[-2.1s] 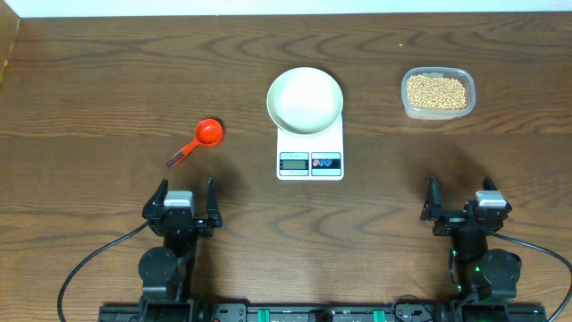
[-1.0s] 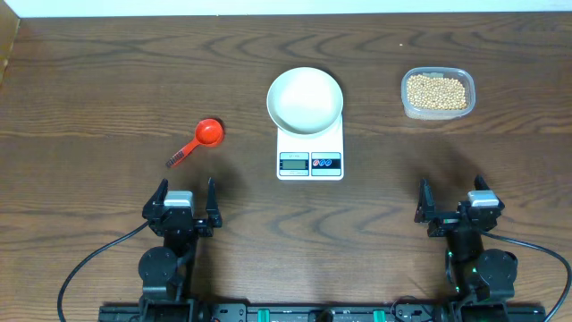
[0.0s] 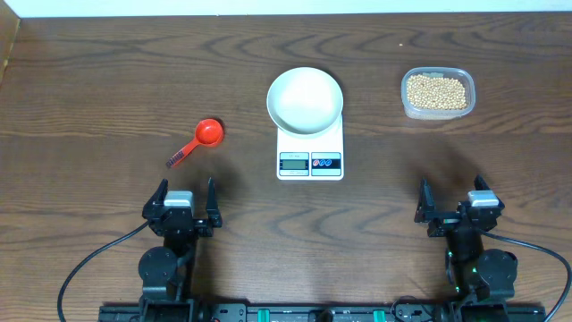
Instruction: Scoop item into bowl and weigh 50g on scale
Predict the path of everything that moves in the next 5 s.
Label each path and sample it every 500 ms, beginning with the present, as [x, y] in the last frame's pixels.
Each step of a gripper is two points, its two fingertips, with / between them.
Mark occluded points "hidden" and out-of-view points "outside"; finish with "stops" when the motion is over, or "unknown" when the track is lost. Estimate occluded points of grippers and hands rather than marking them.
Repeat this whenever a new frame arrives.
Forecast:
red measuring scoop: [200, 140] [200, 140] [200, 140] [200, 140] [200, 140] [200, 140] [199, 128] [194, 84] [241, 82] [296, 97] [297, 97]
robot's left gripper: [168, 180]/[210, 182] [169, 179]/[212, 182] [182, 163]/[223, 170] [200, 119]/[236, 129] [187, 105]/[220, 113] [187, 112]/[213, 121] [192, 121]/[208, 126] [193, 102]/[195, 102] [221, 67]/[221, 66] [277, 92]/[278, 90] [284, 87]/[285, 85]
robot's right gripper: [423, 180]/[473, 177] [423, 180]/[473, 177] [423, 180]/[473, 177] [423, 180]/[473, 177] [423, 180]/[473, 177] [423, 180]/[473, 177] [423, 180]/[473, 177] [423, 180]/[473, 177] [422, 180]/[472, 177] [395, 180]/[437, 158] [369, 107]/[401, 88]

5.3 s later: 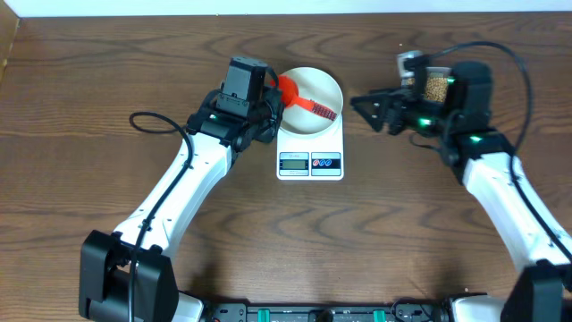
red measuring scoop: [298, 97] [307, 106] [308, 107] [317, 106] [340, 101] [387, 91] [434, 104] [436, 108] stops
robot's left gripper: [281, 106]/[281, 104] [295, 115]/[295, 114] [295, 116]/[296, 115] [288, 136]/[296, 105] [263, 122]/[288, 106] [270, 110]/[299, 114] [324, 172]/[325, 173] [320, 161]/[321, 162] stops
robot's right gripper: [346, 102]/[361, 96] [317, 112]/[328, 109] [322, 115]/[327, 114] [326, 114]/[326, 114] [342, 108]/[342, 108] [396, 101]/[396, 101] [442, 115]/[442, 115] stops

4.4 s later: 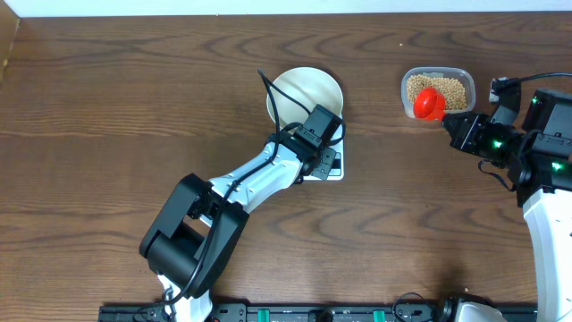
red measuring scoop: [436, 108] [440, 109] [447, 109] [460, 108] [465, 112] [467, 115] [466, 118] [466, 120] [465, 122] stops
robot's left gripper: [316, 158]/[317, 158] [317, 160]/[319, 161] [308, 137]/[310, 137] [305, 146]/[306, 147] [314, 158]/[315, 159] stops
robot's right gripper: [445, 119]/[445, 119] [445, 119]/[445, 119] [453, 118]/[453, 118] [468, 117]/[468, 117] [470, 120]/[470, 120] [470, 122]/[470, 122] [469, 124]/[469, 124] [469, 126]/[469, 126] [468, 127]/[468, 127] [468, 129]/[468, 129] [467, 132]/[467, 132]

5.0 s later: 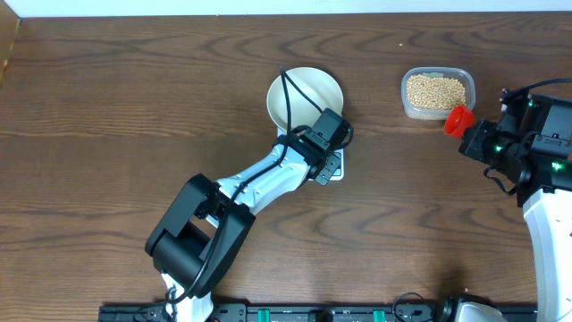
red measuring scoop: [463, 125] [463, 125] [463, 125] [466, 124] [467, 123] [467, 123] [467, 123] [467, 123] [463, 125] [474, 79] [462, 86]
robot's left gripper: [317, 160]/[318, 160] [315, 161]/[316, 161] [308, 147]/[309, 148] [297, 151]/[299, 151] [292, 163]/[293, 163] [288, 162]/[289, 163] [274, 167]/[300, 174] [275, 165]/[299, 176] [267, 161]/[307, 180] stops
robot's right gripper: [467, 132]/[467, 132] [467, 132]/[467, 132] [467, 131]/[467, 131] [469, 130]/[469, 130] [470, 129]/[470, 129] [470, 129]/[470, 129] [470, 129]/[470, 129] [470, 129]/[470, 129] [468, 128]/[468, 128] [481, 81]/[481, 81] [464, 87]/[464, 87]

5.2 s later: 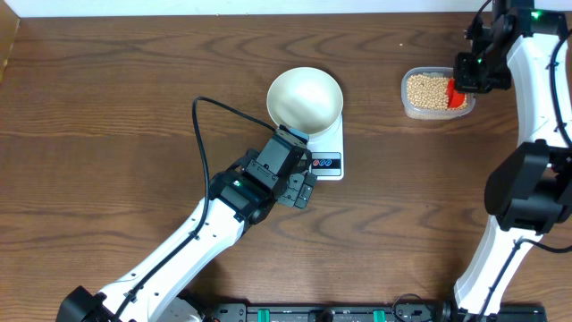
red measuring scoop: [458, 89] [444, 91] [447, 94] [441, 93] [441, 94] [442, 95] [443, 97] [446, 95] [450, 91] [453, 85] [441, 78]
robot's right gripper: [460, 88]/[460, 88] [440, 94]/[440, 94] [455, 95]/[455, 95] [447, 95]/[447, 95] [454, 99]/[454, 99] [453, 102]/[453, 102] [453, 103]/[453, 103] [461, 105]/[461, 105] [468, 100]/[468, 100] [475, 94]/[475, 94] [459, 88]/[459, 88]

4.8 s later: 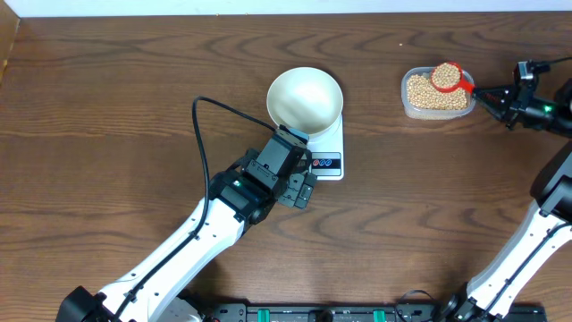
red measuring scoop: [455, 81] [417, 74] [371, 74] [328, 88] [318, 99] [320, 91] [322, 92] [325, 85] [320, 85] [317, 81] [316, 78]
robot's right gripper: [474, 91]/[474, 91] [438, 82]/[438, 82] [392, 76]/[392, 76] [347, 94]/[347, 94] [332, 100]/[332, 100] [332, 90]/[332, 90] [334, 91]/[334, 91] [335, 84]/[335, 84] [329, 88]/[329, 88] [327, 83]/[327, 83] [325, 82]/[325, 82]

